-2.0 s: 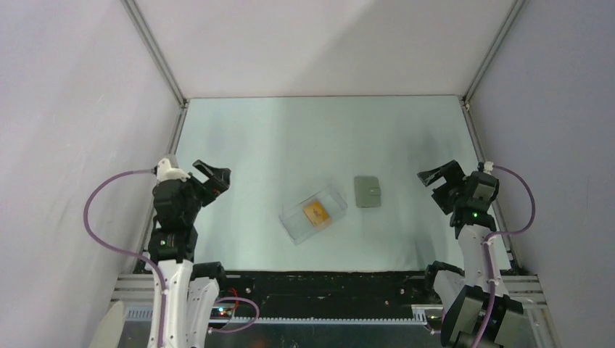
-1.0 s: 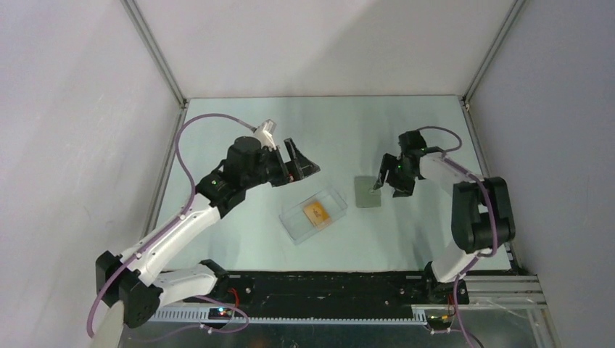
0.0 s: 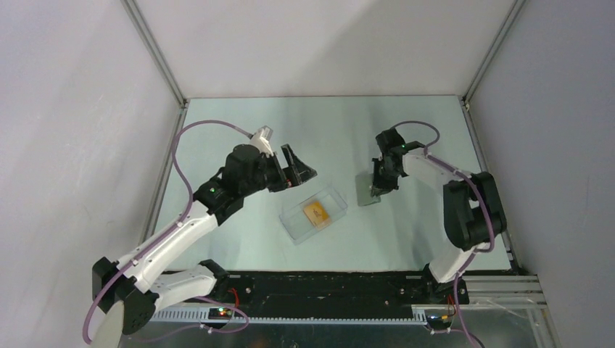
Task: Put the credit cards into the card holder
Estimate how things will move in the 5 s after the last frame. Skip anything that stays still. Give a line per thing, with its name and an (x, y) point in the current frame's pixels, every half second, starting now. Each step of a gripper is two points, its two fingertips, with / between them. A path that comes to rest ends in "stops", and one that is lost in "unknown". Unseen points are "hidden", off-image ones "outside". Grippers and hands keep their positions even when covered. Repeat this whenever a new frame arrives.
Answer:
green card holder: (368, 189) (371, 179) (355, 180) (345, 181) (336, 184) (323, 195) (318, 197) (314, 198) (316, 191) stops
robot's left gripper: (295, 178)/(315, 172) (310, 183)/(327, 177) (333, 191)/(347, 186) (351, 184)/(351, 184) (338, 190)/(338, 190) (324, 201)/(324, 201) (321, 204)/(321, 204) (318, 206)/(318, 206) (318, 198)/(318, 198) stops
robot's right gripper: (375, 194)/(375, 194) (377, 185)/(377, 185) (363, 186)/(363, 186) (358, 185)/(358, 185) (355, 187)/(374, 192) (329, 185)/(354, 185) (319, 193)/(338, 191) (324, 194)/(332, 192) (369, 193)/(380, 192) (340, 189)/(358, 189) (333, 193)/(335, 193)

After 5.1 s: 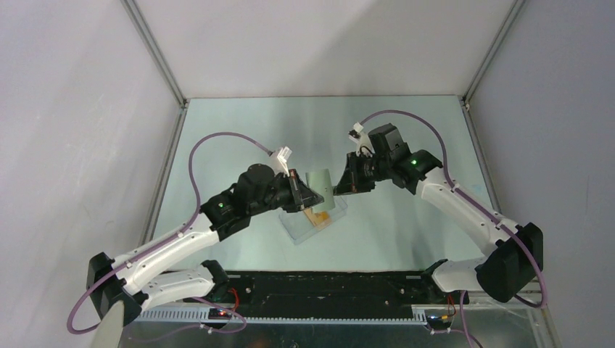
green card holder: (320, 190) (329, 203) (337, 222) (336, 243) (331, 251) (327, 249) (332, 244) (333, 235) (337, 223) (340, 212) (341, 204)
robot's left gripper: (322, 198)/(322, 198) (287, 195)/(307, 194) (286, 194)/(303, 217) (315, 201)/(316, 235) (335, 206)/(326, 241) (343, 229)/(336, 244) (334, 233)/(334, 233) (333, 220)/(333, 220) (337, 211)/(337, 211) (312, 190)/(324, 213) (306, 195)/(318, 209)
robot's right gripper: (336, 192)/(336, 192) (344, 191)/(344, 191) (339, 217)/(339, 217) (339, 237)/(339, 237) (340, 243)/(340, 243) (340, 239)/(340, 239) (344, 220)/(346, 212) (352, 220)/(357, 201) (340, 219)/(340, 218) (344, 201)/(344, 201) (347, 193)/(347, 193)

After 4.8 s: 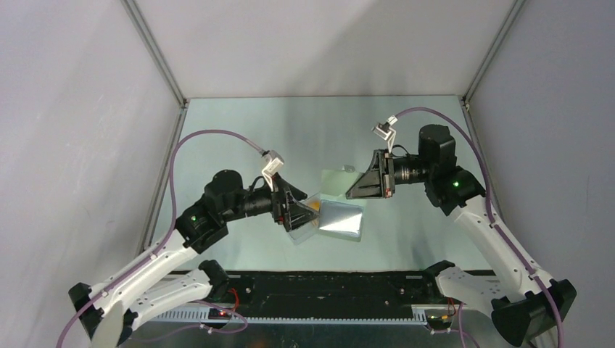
green card holder: (341, 204) (342, 203) (342, 203) (343, 204) (339, 203) (338, 201) (339, 202) (337, 202) (337, 201) (350, 185) (351, 180)
robot's left gripper: (307, 195)/(320, 212) (308, 196)/(319, 211) (314, 195)/(322, 209) (315, 187)/(324, 200) (319, 181)/(326, 190) (326, 185)/(332, 193) (332, 193)/(332, 193) (327, 193)/(327, 193) (327, 193)/(328, 195) (327, 190)/(332, 199) (341, 197)/(341, 197)
robot's right gripper: (347, 194)/(347, 194) (348, 193)/(348, 193) (347, 193)/(347, 193) (347, 194)/(347, 194) (344, 193)/(344, 193) (342, 191)/(342, 191) (342, 190)/(342, 190) (356, 187)/(360, 186) (335, 203)/(335, 203) (349, 184)/(349, 184) (349, 179)/(349, 179)

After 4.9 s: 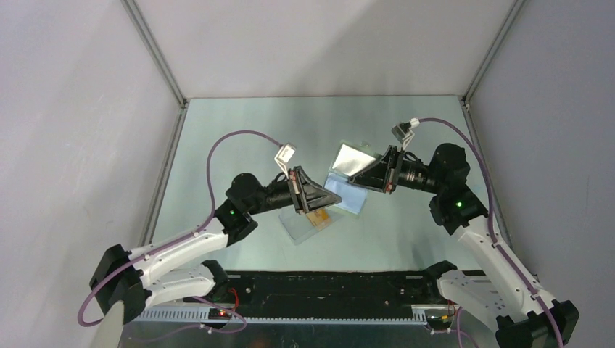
green card holder: (351, 179) (349, 189) (349, 190) (350, 186) (355, 186) (373, 175) (383, 185) (383, 201) (383, 211) stops
robot's left gripper: (341, 197)/(341, 197) (338, 205)/(338, 205) (339, 210)/(339, 210) (338, 205)/(338, 205) (341, 193)/(344, 199) (301, 178)/(316, 187) (296, 181)/(313, 187) (303, 185)/(318, 191) (303, 183)/(317, 191) (296, 186)/(313, 190) (274, 215)/(293, 205)
robot's right gripper: (349, 179)/(349, 179) (354, 176)/(352, 178) (350, 186)/(351, 187) (352, 185)/(352, 185) (357, 184)/(357, 184) (375, 168)/(375, 168) (389, 179)/(389, 179) (389, 198)/(389, 198) (388, 197)/(396, 219) (406, 200)/(417, 223) (377, 187)/(398, 199)

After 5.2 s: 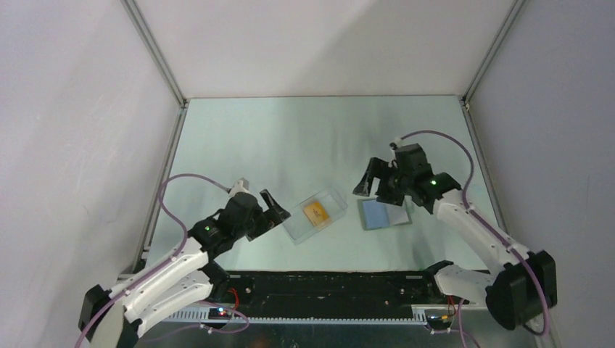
robot's left gripper: (267, 226)/(287, 213) (268, 234)/(290, 222) (257, 219)/(276, 206) (258, 216)/(277, 203) (258, 216)/(277, 203) (259, 218)/(278, 205) (260, 219)/(280, 206) (260, 222)/(280, 209) stops
robot's right gripper: (355, 191)/(376, 198) (313, 199)/(337, 192) (311, 215)/(333, 203) (308, 219)/(329, 206) (311, 222)/(329, 210) stops

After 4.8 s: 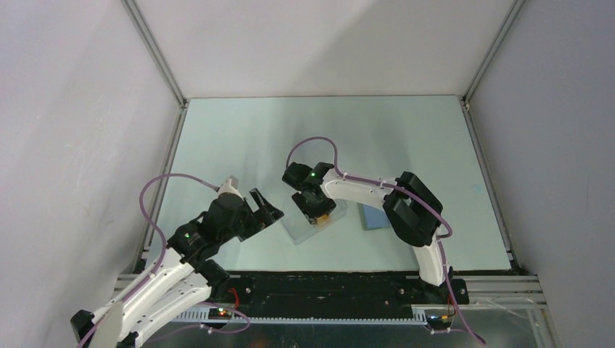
robot's left gripper: (261, 225)/(281, 212) (261, 225)/(282, 213) (262, 226)/(282, 214) (262, 227)/(282, 215) (263, 233)/(283, 223) (264, 234)/(283, 224) (264, 234)/(284, 224) (264, 233)/(284, 224) (264, 234)/(284, 225) (268, 225)/(286, 217) (287, 211)/(302, 204)
robot's right gripper: (316, 221)/(326, 214) (315, 223)/(329, 213) (319, 219)/(322, 216) (318, 217)/(333, 209) (320, 214)/(337, 204) (321, 215)/(334, 209) (321, 217)/(335, 209) (322, 217)/(338, 207) (322, 214)/(338, 205) (318, 210)/(335, 202) (335, 194)/(350, 191)

